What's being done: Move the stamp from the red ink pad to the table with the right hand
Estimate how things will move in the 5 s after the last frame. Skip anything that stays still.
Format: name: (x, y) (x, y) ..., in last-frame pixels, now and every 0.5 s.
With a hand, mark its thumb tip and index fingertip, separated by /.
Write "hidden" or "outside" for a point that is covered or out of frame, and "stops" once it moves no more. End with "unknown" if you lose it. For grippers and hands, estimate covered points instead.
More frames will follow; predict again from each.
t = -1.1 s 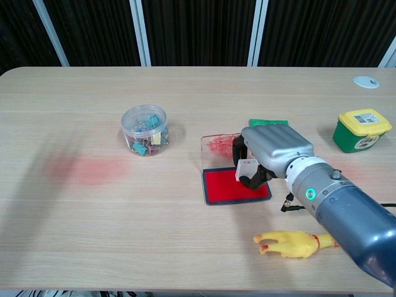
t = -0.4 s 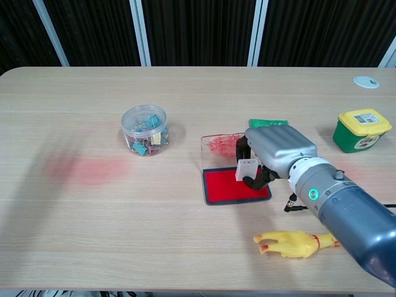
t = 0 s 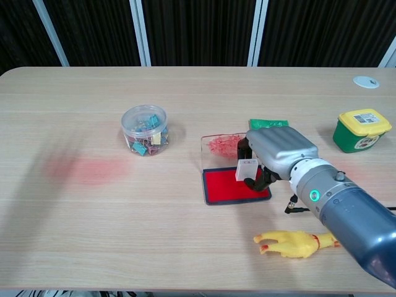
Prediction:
white and red stamp: (246, 173) (245, 173) (247, 163) (282, 148) (301, 155) (296, 161) (295, 164) (295, 165) (297, 166) stops
right robot hand: (246, 180)/(241, 163) (246, 178)/(241, 162) (247, 168)/(243, 150) (282, 153)/(278, 134) (302, 160)/(298, 141) (297, 166)/(294, 148) (295, 168)/(293, 150) (295, 168)/(293, 151) (297, 171)/(295, 153) (298, 171)/(296, 154) (302, 171)/(296, 141)

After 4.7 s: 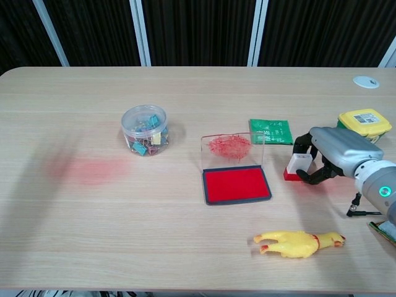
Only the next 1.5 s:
right robot hand: (298, 171)/(296, 154) (304, 171)/(296, 132) (309, 171)/(296, 115) outside

